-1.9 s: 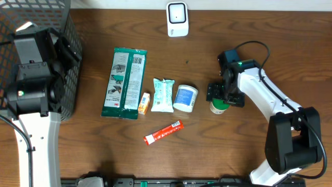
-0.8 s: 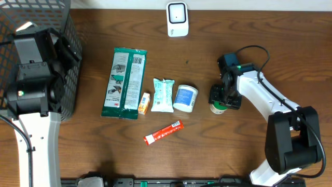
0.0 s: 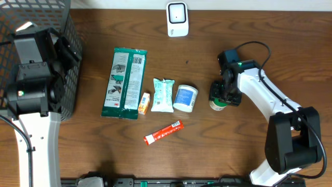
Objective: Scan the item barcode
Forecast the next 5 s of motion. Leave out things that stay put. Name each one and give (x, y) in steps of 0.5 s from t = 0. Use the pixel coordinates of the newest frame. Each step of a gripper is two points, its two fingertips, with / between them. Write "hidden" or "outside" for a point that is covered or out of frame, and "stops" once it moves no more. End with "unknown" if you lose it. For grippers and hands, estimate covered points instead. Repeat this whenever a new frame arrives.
small jar with green lid: (219, 102) (219, 102) (219, 102) (219, 100) (220, 56) (201, 12) (183, 2) (178, 5) (178, 7) stops
robot's right gripper: (211, 99)/(226, 103) (211, 99)/(226, 103) (211, 99)/(226, 103) (211, 99)/(226, 102) (213, 60)/(230, 62) (192, 9)/(210, 4) outside (173, 8)/(187, 5) (173, 12)/(186, 9) stops

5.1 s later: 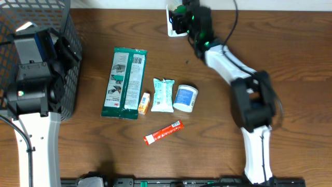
small jar with green lid: (177, 10) (216, 45) (255, 80) (295, 115) (296, 115) (298, 115) stops
robot's right gripper: (173, 11)/(186, 9) (251, 39)/(270, 42) (299, 92)/(312, 103) (288, 104)/(302, 122) (293, 99)/(310, 121) (258, 74)/(279, 89) (185, 75)/(209, 77) (181, 87)/(204, 89) (176, 91)/(197, 97) (180, 91)/(199, 97) (182, 91)/(198, 97)

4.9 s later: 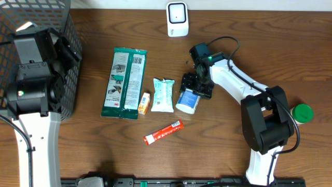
white tub with blue label: (189, 100) (190, 95) (204, 92) (200, 88) (201, 91) (202, 92) stops
robot's right gripper: (182, 91)/(198, 97) (182, 85)/(199, 90) (196, 81)/(215, 83) (194, 80)/(213, 82) (194, 83)/(212, 88) (191, 83)/(215, 89) (191, 78)/(217, 79) (210, 82)/(238, 73) (195, 86)/(212, 69) (191, 97)/(202, 79) (190, 99)/(202, 81)

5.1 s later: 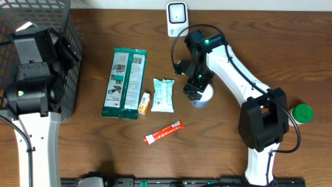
robot's right gripper: (191, 99)/(202, 80) (192, 102)/(206, 86) (193, 99)/(207, 89) (192, 89)/(210, 88) (190, 79)/(214, 79) (191, 74)/(214, 69) (192, 76)/(214, 70) (193, 86)/(215, 79) (195, 92)/(216, 84) (195, 96)/(210, 86) (194, 99)/(210, 87)

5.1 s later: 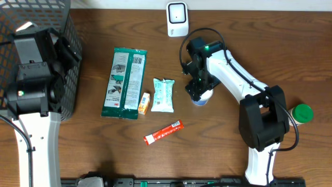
white tub with blue label: (201, 93) (202, 91) (202, 90) (202, 89) (202, 89) (202, 89) (202, 89) (202, 89) (203, 90) (204, 90) (204, 66)
robot's right gripper: (195, 99)/(210, 87) (193, 94)/(209, 88) (192, 90)/(216, 88) (191, 86)/(214, 78) (191, 90)/(212, 81) (193, 95)/(212, 86) (194, 95)/(211, 87) (194, 95)/(210, 87) (194, 98)/(211, 90) (196, 99)/(212, 92) (191, 72)/(210, 66)

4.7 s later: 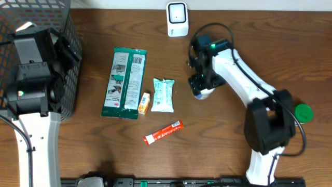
white tub with blue label: (204, 87) (204, 52) (194, 24) (186, 2) (186, 4) (186, 6) (186, 6) (184, 7) (227, 24) (269, 61) (279, 82)
robot's right gripper: (195, 93)/(211, 86) (195, 59)/(217, 54) (188, 12)/(211, 8) outside (171, 7)/(189, 6) (178, 9)/(195, 9) (177, 9)/(194, 9) (175, 14)/(192, 13) (215, 14)/(240, 12) (266, 73)/(290, 77) (266, 82)/(286, 88)

